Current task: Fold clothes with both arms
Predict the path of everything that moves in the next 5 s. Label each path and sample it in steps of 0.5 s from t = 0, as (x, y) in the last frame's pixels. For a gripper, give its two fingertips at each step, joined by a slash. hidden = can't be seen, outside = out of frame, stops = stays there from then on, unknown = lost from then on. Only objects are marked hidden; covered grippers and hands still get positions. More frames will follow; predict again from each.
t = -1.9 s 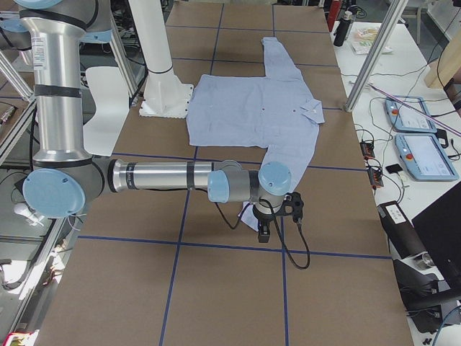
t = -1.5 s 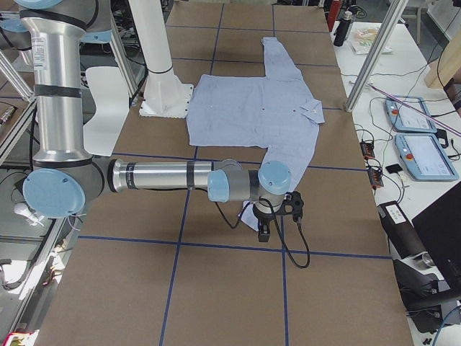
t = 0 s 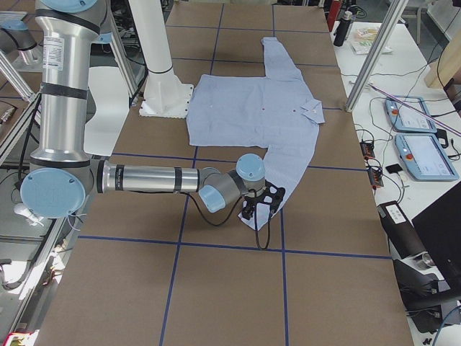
light blue shirt: (262, 120) (262, 120) (262, 120) (262, 120) (262, 120) (262, 120) (262, 119) (262, 118) (262, 117) (260, 114) (258, 110)
robot's right gripper: (260, 196)/(251, 215) (255, 200)/(245, 218) (251, 204)/(240, 220) (249, 205)/(239, 220) (248, 206)/(239, 219) (247, 207)/(240, 218) (243, 212)/(243, 213) (248, 203)/(247, 204) (270, 172)/(270, 173) (287, 121)/(287, 121) (290, 94)/(290, 94)

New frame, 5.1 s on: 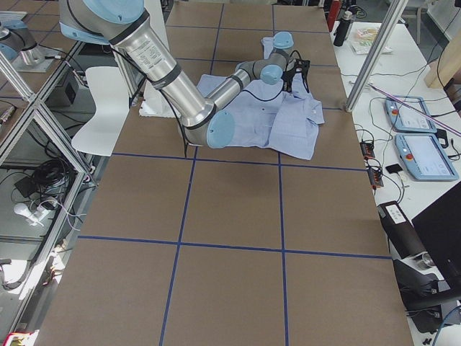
robot's left gripper: outside outside outside outside/(274, 2) (279, 14)/(277, 19) (269, 35)/(270, 38) (264, 38)/(265, 41) (264, 39)/(264, 41) (265, 40)/(265, 40) (274, 39)/(274, 39) (289, 46)/(289, 46)
robot's right gripper: (289, 91)/(289, 91) (283, 82)/(283, 82) (281, 79)/(281, 80) (282, 74)/(280, 85) (289, 74)/(285, 88) (297, 87)/(292, 101) (297, 89)/(292, 104) (297, 91)/(292, 106) (299, 98)/(293, 113) (299, 109)/(293, 124) (297, 125)/(291, 141)

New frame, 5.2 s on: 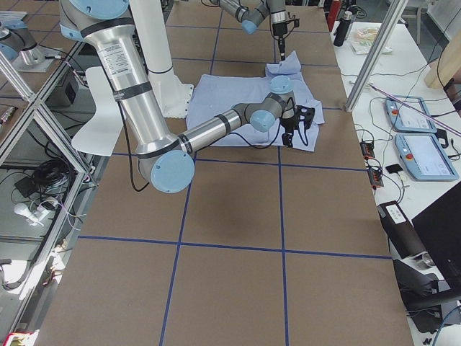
robot's left gripper: (284, 61)/(284, 61) (274, 80)/(274, 80) (273, 90)/(273, 90) (271, 96)/(271, 96) (266, 103)/(266, 103) (265, 107)/(264, 108) (263, 99)/(261, 102) (258, 68)/(254, 71) (256, 54)/(252, 56) stops
robot's right gripper: (297, 130)/(291, 146) (297, 137)/(291, 153) (297, 140)/(292, 156) (297, 141)/(292, 157) (297, 144)/(291, 160) (296, 146)/(290, 162) (285, 141)/(278, 158) (248, 134)/(238, 148) (220, 134)/(209, 146) (206, 133)/(195, 145) (199, 135)/(189, 146)

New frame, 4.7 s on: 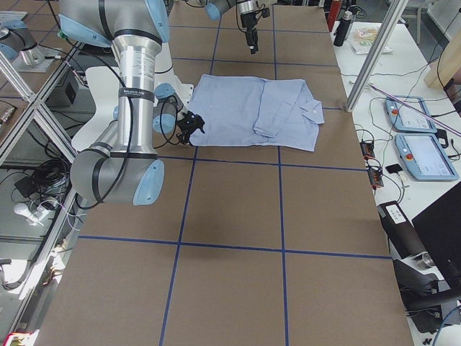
robot's left gripper: (257, 52)/(254, 55) (258, 51)/(255, 54) (259, 50)/(256, 53) (260, 49)/(257, 52) (252, 45)/(250, 49) (222, 55)/(222, 60) (208, 66)/(209, 71) (204, 72)/(206, 77) stops
robot's right gripper: (203, 134)/(192, 145) (198, 136)/(188, 147) (197, 138)/(188, 146) (193, 141)/(191, 143) (191, 138)/(191, 138) (190, 132)/(190, 132) stops

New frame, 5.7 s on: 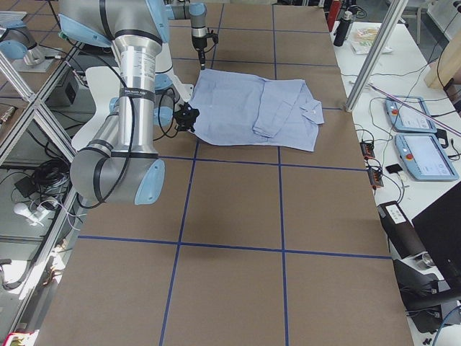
light blue shirt: (254, 111) (252, 109) (256, 109) (263, 109) (271, 110) (278, 110) (281, 109) (283, 109) stops
robot's left gripper: (204, 70)/(204, 70) (200, 59)/(201, 59) (213, 54)/(213, 54) (242, 51)/(242, 51) (255, 46)/(255, 46) (274, 53)/(274, 53) (288, 59)/(288, 59) (297, 66)/(297, 66) (301, 71)/(301, 71) (302, 72)/(302, 73) (303, 70)/(305, 71)
robot's right gripper: (194, 131)/(193, 131) (195, 128)/(195, 128) (208, 121)/(208, 121) (237, 107)/(237, 107) (258, 104)/(258, 104) (282, 108)/(282, 108) (305, 116)/(304, 116) (314, 129)/(314, 129) (314, 135)/(314, 135) (319, 134)/(318, 135) (323, 133)/(318, 137)

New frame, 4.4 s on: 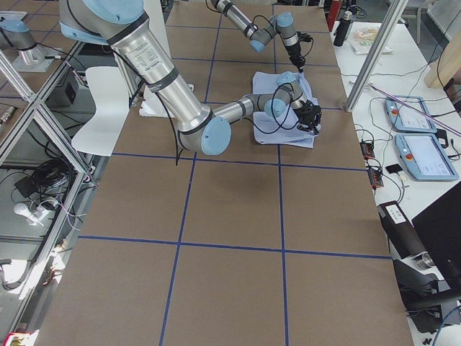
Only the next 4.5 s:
light blue shirt: (285, 110) (286, 110) (286, 110) (286, 110) (286, 110) (283, 112) (279, 114) (272, 117) (258, 119) (244, 122)
robot's left gripper: (302, 72)/(302, 72) (302, 72)/(304, 73) (304, 62)/(306, 63) (300, 55)/(303, 55) (300, 54)/(302, 55) (299, 54)/(302, 55) (298, 54)/(301, 54) (295, 50)/(297, 51) (284, 50)/(286, 49) (264, 61)/(266, 61)
robot's right gripper: (317, 134)/(316, 134) (323, 135)/(318, 138) (314, 128)/(307, 134) (279, 127)/(270, 135) (266, 134)/(255, 143) (263, 138)/(257, 143) (259, 137)/(258, 137) (222, 129)/(222, 129) (178, 116)/(175, 118) (193, 105)/(180, 114)

